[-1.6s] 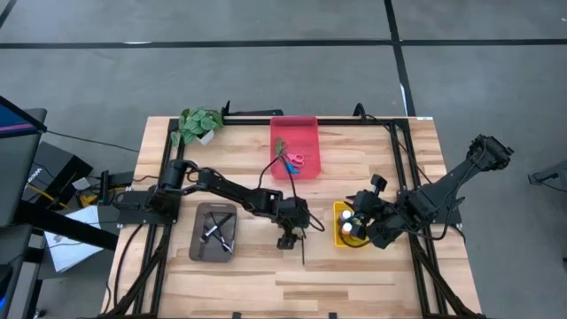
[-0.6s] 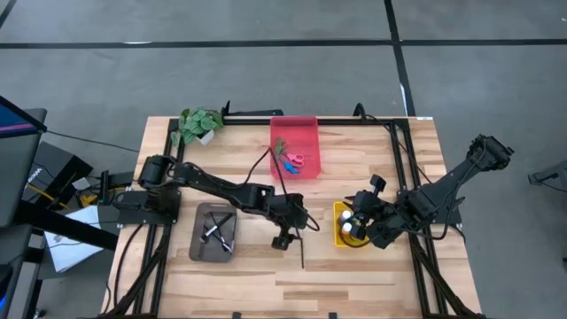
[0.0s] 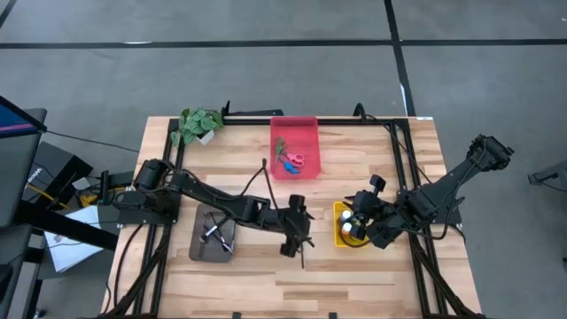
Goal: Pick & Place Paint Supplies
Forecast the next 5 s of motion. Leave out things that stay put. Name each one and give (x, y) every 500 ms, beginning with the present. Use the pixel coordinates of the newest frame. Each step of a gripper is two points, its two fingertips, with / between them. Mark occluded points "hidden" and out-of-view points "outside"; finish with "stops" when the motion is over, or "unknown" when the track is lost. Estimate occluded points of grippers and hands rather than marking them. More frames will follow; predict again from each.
robot's left gripper: (314, 220)/(310, 238) (308, 211)/(317, 224) (301, 213)/(312, 222) (297, 225)/(309, 232) (297, 224)/(310, 229) (298, 224)/(311, 229) (298, 225)/(307, 229) (299, 227)/(306, 230) stops

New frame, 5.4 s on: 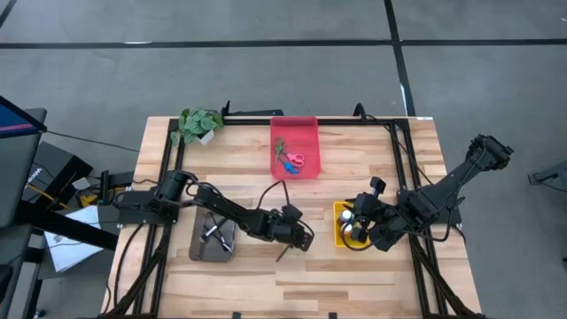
thin black paintbrush: (289, 246) (283, 243) (278, 234) (272, 226) (267, 217) (242, 207) (227, 212) (215, 221) (215, 229) (216, 230) hidden
robot's left gripper: (302, 228)/(302, 228) (301, 230)/(301, 230) (297, 223)/(297, 223) (295, 221)/(295, 221) (288, 206)/(288, 206) (265, 188)/(265, 188) (236, 195)/(236, 195) (228, 210)/(228, 210) (228, 218)/(228, 218) stops

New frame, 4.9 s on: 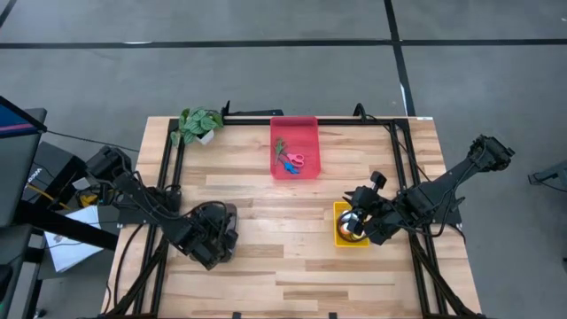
robot's left gripper: (229, 220)/(229, 220) (229, 220)/(229, 220) (228, 219)/(228, 219) (227, 215)/(227, 215) (228, 219)/(228, 219) (228, 219)/(228, 219) (228, 220)/(228, 220) (226, 218)/(230, 222) (228, 211)/(233, 217) (221, 203)/(222, 208) (227, 208)/(227, 208)

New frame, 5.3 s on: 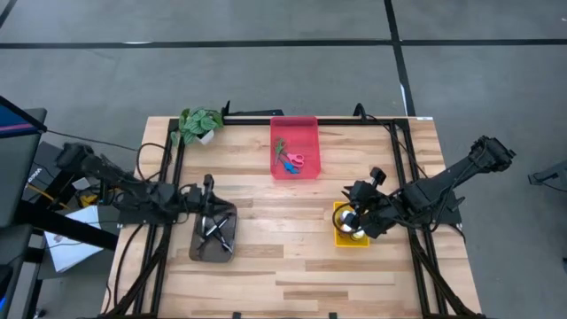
robot's left gripper: (233, 206)/(233, 206) (233, 208)/(233, 208) (230, 199)/(230, 199) (223, 198)/(223, 198) stops
robot's right gripper: (342, 191)/(344, 188) (342, 191)/(344, 188) (343, 190)/(344, 187) (342, 191)/(344, 188) (342, 192)/(344, 189) (319, 186)/(319, 185) (289, 180)/(288, 180) (277, 192)/(277, 192) (299, 199)/(299, 199) (322, 197)/(322, 197) (331, 197)/(331, 197)

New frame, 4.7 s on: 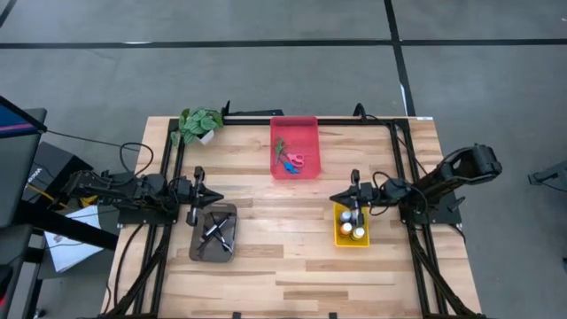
robot's right gripper: (329, 198)/(329, 198) (331, 197)/(331, 197) (337, 197)/(337, 197) (348, 195)/(348, 195) (356, 198)/(356, 198) stops

